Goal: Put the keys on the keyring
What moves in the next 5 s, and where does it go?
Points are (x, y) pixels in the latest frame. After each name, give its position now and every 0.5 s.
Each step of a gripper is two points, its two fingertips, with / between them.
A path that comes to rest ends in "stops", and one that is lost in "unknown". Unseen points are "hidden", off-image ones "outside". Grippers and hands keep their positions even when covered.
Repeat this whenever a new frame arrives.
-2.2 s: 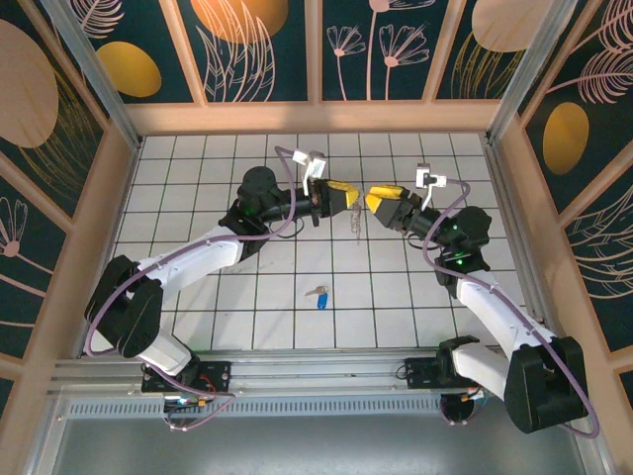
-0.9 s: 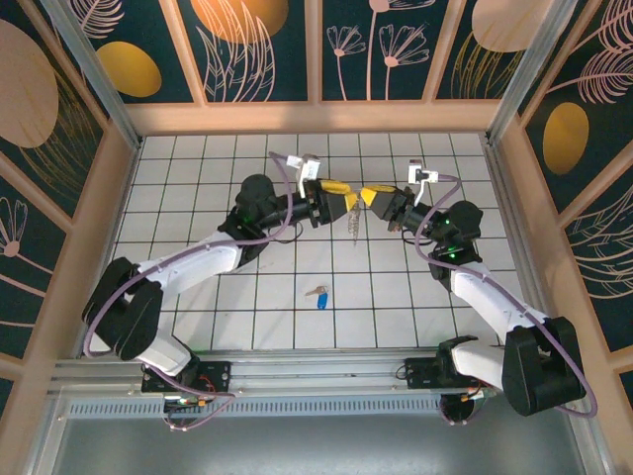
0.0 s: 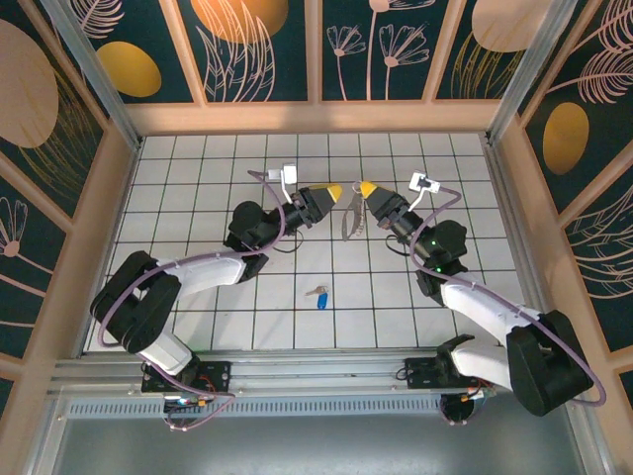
metal key holder plate with rings: (353, 213) (351, 215) (351, 215) (353, 213) (367, 218) (366, 224) (366, 218) (360, 215) stops
robot's left gripper: (338, 187)/(341, 188) (343, 186)/(345, 188) (347, 188)/(348, 189) (349, 192)/(350, 192) (365, 188)/(365, 188) (368, 197)/(368, 197) (362, 189)/(368, 196) (345, 187)/(350, 189) (349, 186)/(352, 188) stops
robot's right gripper: (365, 183)/(365, 183) (360, 185)/(360, 185) (355, 185)/(355, 185) (372, 179)/(375, 179) (383, 190)/(386, 188) (374, 198)/(376, 196) (372, 198)/(372, 198) (373, 192)/(373, 192) (368, 190)/(368, 190) (363, 191)/(363, 191) (361, 191)/(361, 191)

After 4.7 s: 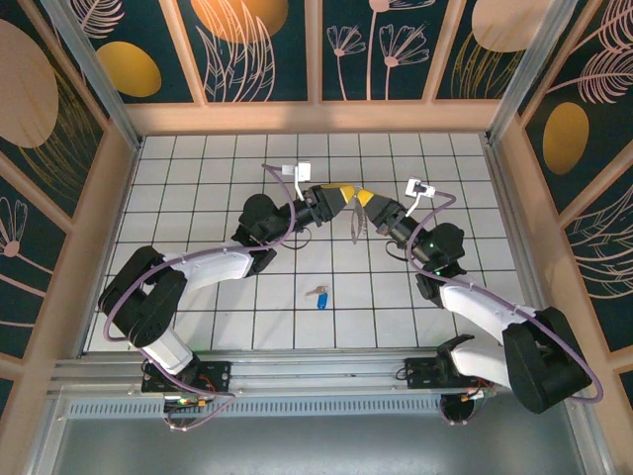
metal key holder plate with rings: (358, 217) (354, 215) (357, 216) (362, 224) (362, 229) (360, 225) (357, 218) (355, 212) stops
robot's left gripper: (351, 188)/(353, 189) (352, 189)/(353, 189) (354, 190)/(354, 190) (366, 194)/(366, 194) (367, 201)/(367, 201) (366, 200)/(366, 200) (340, 181)/(349, 185) (346, 180)/(350, 182) (350, 182)/(353, 184) (354, 185)/(356, 186) (355, 190)/(355, 190)
robot's right gripper: (362, 192)/(362, 192) (359, 190)/(359, 190) (365, 188)/(368, 188) (381, 192)/(384, 190) (374, 199)/(376, 197) (371, 201)/(371, 201) (373, 193)/(373, 193) (369, 186)/(369, 186) (364, 187)/(364, 187) (362, 187)/(363, 187) (382, 182)/(385, 181)

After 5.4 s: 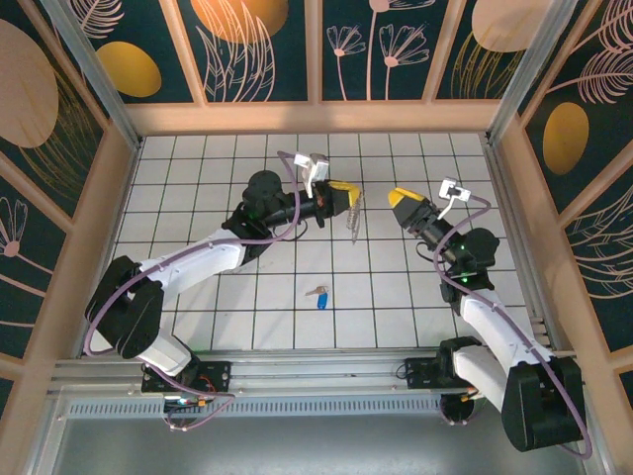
robot's left gripper: (358, 191)/(358, 191) (361, 200)/(361, 200) (360, 198)/(361, 198) (360, 198)/(361, 198) (361, 197)/(361, 197) (360, 195)/(360, 195) (359, 196)/(360, 196) (339, 188)/(345, 194) (351, 193)/(353, 196) (352, 189)/(354, 193) (350, 186)/(353, 190)
robot's right gripper: (392, 192)/(396, 190) (374, 205)/(376, 202) (368, 203)/(370, 200) (378, 197)/(380, 195) (367, 202)/(369, 200) (366, 199)/(366, 199) (366, 198)/(366, 198) (368, 195)/(368, 195) (372, 187)/(372, 187) (366, 190)/(366, 190) (365, 190)/(365, 190)

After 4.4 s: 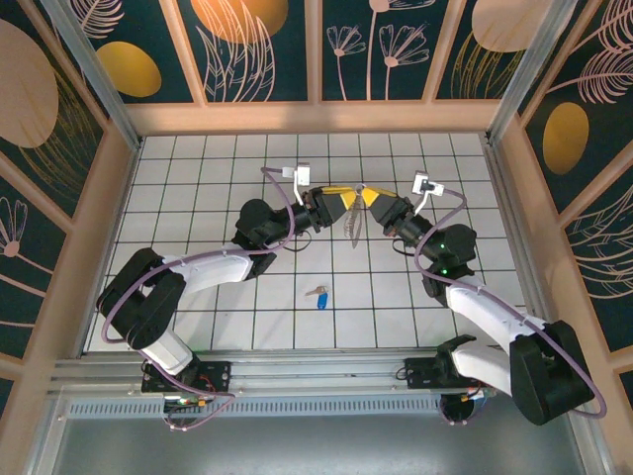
robot's left gripper: (353, 191)/(355, 194) (350, 186)/(353, 190) (349, 186)/(352, 191) (348, 182)/(356, 187) (348, 182)/(357, 188) (346, 183)/(356, 189) (342, 185)/(353, 191) (338, 184)/(351, 190) (335, 187)/(348, 193) stops

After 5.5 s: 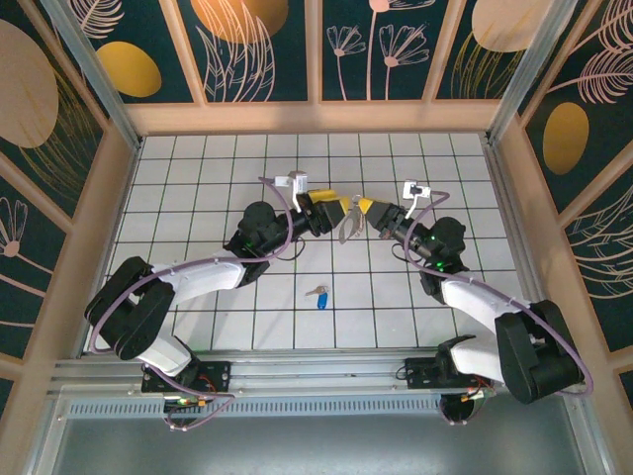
metal key holder plate with rings: (351, 221) (352, 225) (349, 227) (347, 226) (355, 222) (361, 233) (362, 233) (363, 228) (362, 227) stops
robot's left gripper: (335, 193)/(348, 199) (344, 202)/(353, 208) (348, 201)/(353, 206) (350, 202)/(351, 204) (351, 201)/(351, 201) (360, 207)/(360, 207) (360, 209)/(360, 210) (341, 195)/(346, 200) (350, 202)/(353, 205) (352, 200)/(354, 202) (356, 201)/(357, 202)
robot's right gripper: (362, 200)/(362, 200) (362, 200)/(362, 200) (357, 202)/(357, 202) (356, 203)/(356, 203) (379, 194)/(383, 192) (373, 206)/(375, 203) (365, 210)/(365, 210) (370, 207)/(370, 207) (368, 203)/(368, 203) (364, 204)/(364, 204) (363, 204)/(363, 204)

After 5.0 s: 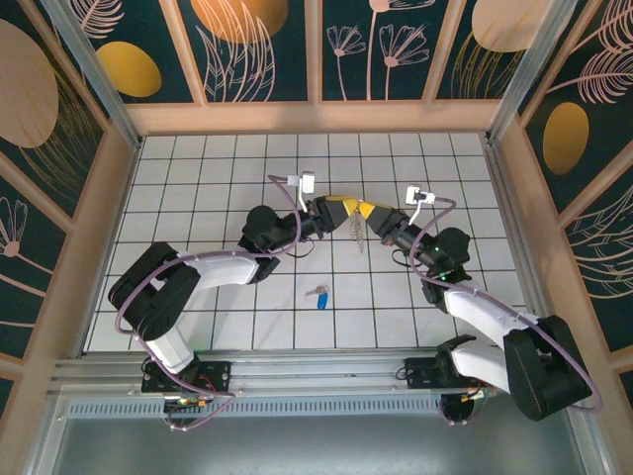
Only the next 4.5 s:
metal key holder plate with rings: (357, 227) (356, 228) (367, 229) (364, 233) (367, 227) (369, 221) (365, 218) (357, 221) stops
robot's left gripper: (356, 201)/(357, 202) (358, 200)/(358, 200) (369, 195)/(369, 195) (369, 203)/(369, 204) (370, 206)/(370, 207) (365, 196)/(368, 202) (354, 188)/(357, 191) (360, 192)/(362, 195) stops
robot's right gripper: (363, 204)/(363, 204) (364, 203)/(365, 202) (378, 203)/(381, 200) (375, 211)/(377, 207) (373, 211)/(375, 209) (377, 204)/(377, 204) (374, 197)/(375, 197) (370, 197)/(370, 197) stops

